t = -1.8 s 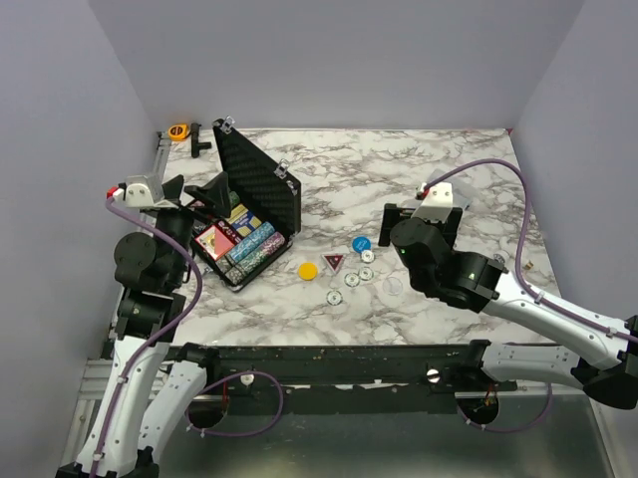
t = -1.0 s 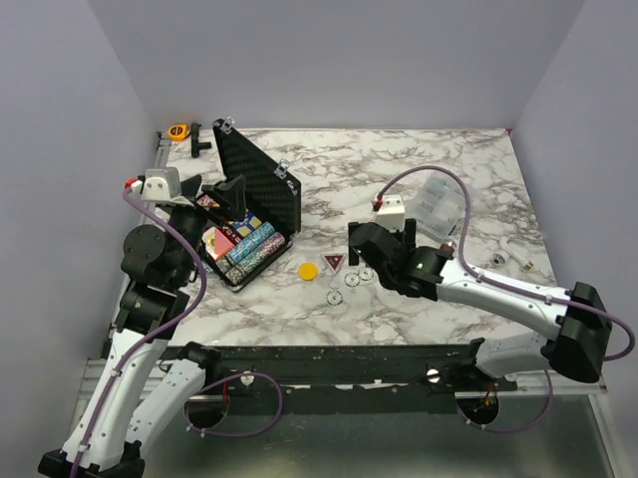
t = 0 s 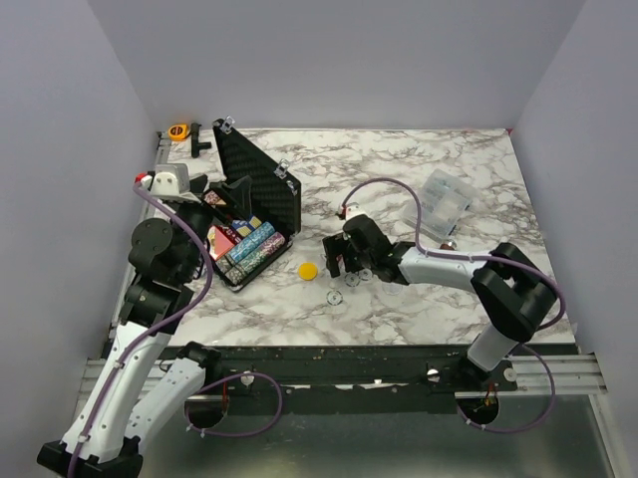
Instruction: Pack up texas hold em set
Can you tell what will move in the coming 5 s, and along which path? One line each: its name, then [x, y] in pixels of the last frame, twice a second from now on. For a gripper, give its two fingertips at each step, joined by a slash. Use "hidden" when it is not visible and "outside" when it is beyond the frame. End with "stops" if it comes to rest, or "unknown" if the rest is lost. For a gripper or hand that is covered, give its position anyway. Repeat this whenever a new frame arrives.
red and black triangular button: [334, 262] [334, 262] hidden hidden hidden [321, 265] [314, 270] [296, 261] [262, 231] [238, 210] [241, 212]
robot's left gripper: [208, 175]/[248, 176] [212, 175]/[252, 176] [215, 176]/[254, 176] [217, 175]/[255, 177] [238, 215]/[271, 213] [286, 262]/[300, 253] [308, 269]/[315, 263] [300, 261]/[301, 261] [228, 220]/[228, 220] [231, 207]/[231, 207] [234, 210]/[234, 210]
robot's right gripper: [327, 265]/[354, 254] [326, 265]/[350, 253] [326, 263]/[348, 251] [328, 262]/[345, 252] [333, 264]/[350, 254] [317, 270]/[330, 256] [312, 278]/[322, 262] [313, 271]/[335, 250] [327, 250]/[356, 236] stops

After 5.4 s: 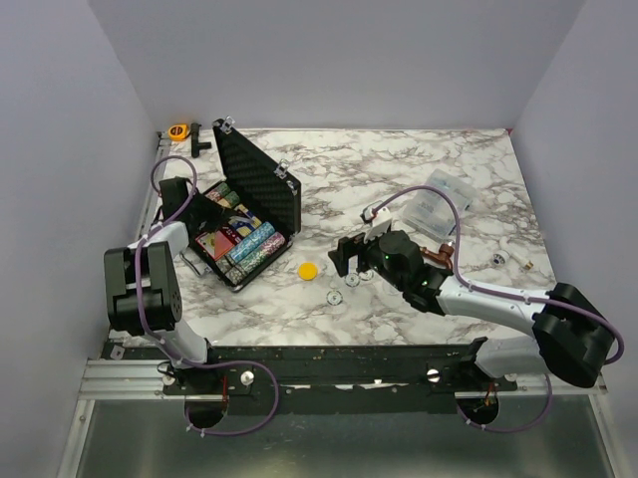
blue round button: hidden hidden hidden [361, 244] [361, 244] [361, 244] [360, 245] [360, 246] hidden [308, 264] [239, 308]
robot's left gripper: [234, 212]/[235, 211] [236, 217]/[241, 208] [225, 218]/[239, 194] [232, 186]/[256, 174] [267, 187]/[295, 192] [267, 188]/[295, 194] [267, 188]/[295, 194] [270, 202]/[298, 206] [263, 249]/[291, 251] [274, 274]/[295, 264] [280, 270]/[294, 255]
robot's right gripper: [330, 251]/[359, 237] [330, 253]/[358, 239] [333, 254]/[363, 242] [348, 231]/[381, 231] [351, 240]/[381, 236] [347, 247]/[374, 241] [350, 249]/[372, 243] [352, 251]/[368, 246] [352, 251]/[366, 247] [339, 257]/[351, 251] [318, 269]/[323, 263]

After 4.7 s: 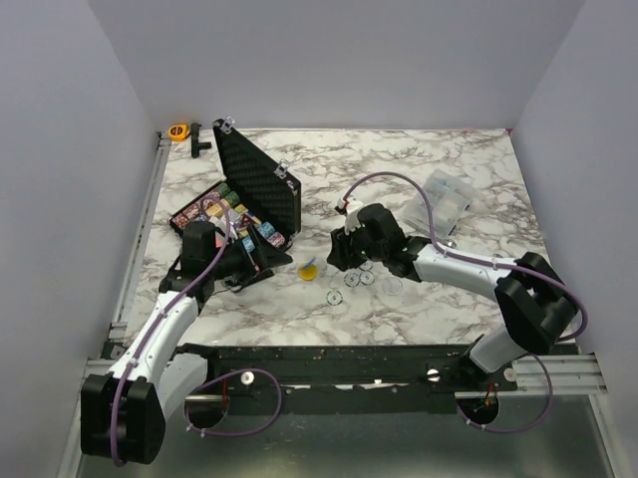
blue round button: [308, 264] [191, 339] [191, 339] [191, 339] [191, 339] [191, 339] [191, 339] [192, 336] [194, 332] [198, 327] [205, 324]
robot's left gripper: [274, 271]/[292, 258] [275, 262]/[292, 248] [259, 262]/[281, 250] [210, 298]/[231, 268] [189, 336]/[197, 300] [185, 346]/[186, 310] [180, 348]/[179, 312] [181, 349]/[180, 313] [181, 339]/[179, 304] [184, 330]/[189, 297] [200, 314]/[212, 288]
robot's right gripper: [327, 260]/[337, 254] [317, 268]/[325, 261] [315, 268]/[326, 259] [306, 278]/[317, 267] [305, 277]/[316, 266] [304, 280]/[314, 269] [303, 282]/[313, 272] [303, 282]/[313, 272] [303, 283]/[313, 273] [303, 284]/[313, 273] [310, 281]/[320, 271]

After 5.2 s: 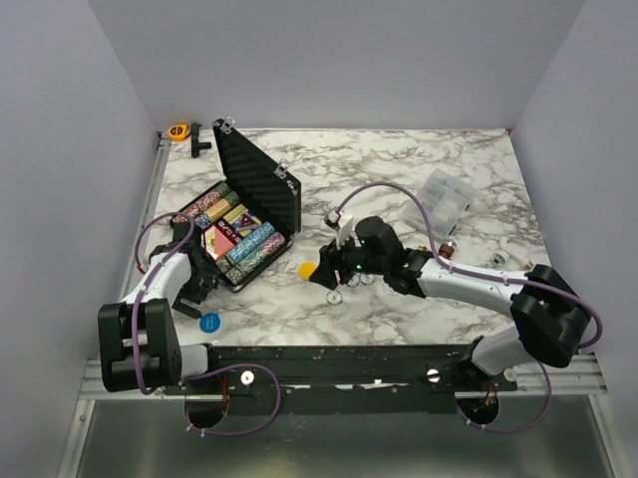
blue round button: [209, 323] [211, 323] [212, 323] [214, 320] [216, 318] [215, 313] [214, 307] [212, 290] [206, 237] [210, 230] [206, 235]
robot's left gripper: [201, 314]/[215, 288] [203, 322]/[217, 295] [203, 330]/[218, 303] [207, 330]/[219, 302] [209, 327]/[220, 304] [215, 322]/[226, 302] [217, 320]/[225, 306] [206, 297]/[213, 282] [201, 238]/[211, 225] [207, 237]/[217, 226] [202, 241]/[211, 230]

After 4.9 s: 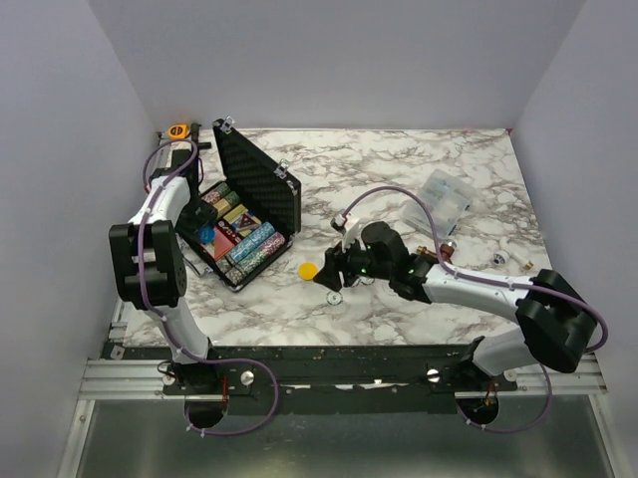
robot's left gripper: [201, 240]/[210, 228] [202, 245]/[215, 229] [196, 235]/[216, 208] [227, 202]/[247, 180] [244, 196]/[261, 178] [271, 236]/[295, 227] [304, 264]/[335, 271] [300, 266]/[329, 276] [295, 267]/[321, 275] [298, 268]/[320, 275] [302, 269]/[316, 273]
robot's right gripper: [314, 279]/[324, 267] [313, 280]/[323, 269] [321, 279]/[337, 273] [312, 282]/[338, 275] [307, 280]/[333, 270] [343, 255]/[376, 250] [392, 246]/[425, 251] stops

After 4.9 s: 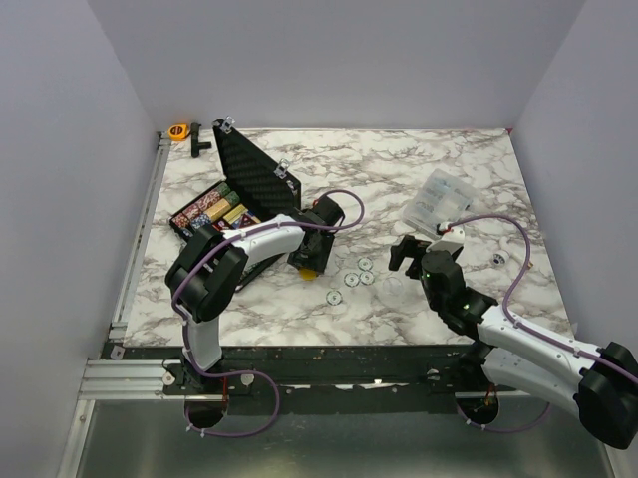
yellow round button: [308, 271] [308, 266] [289, 261] [233, 239] [210, 224] [208, 232] stops
robot's left gripper: [302, 269]/[316, 273] [304, 265]/[318, 270] [294, 262]/[308, 267] [223, 239]/[238, 233] [199, 224]/[212, 216] [201, 237]/[214, 230] [202, 237]/[215, 231] [202, 237]/[215, 231] [201, 236]/[214, 229] [192, 236]/[216, 223] [204, 206]/[229, 194]

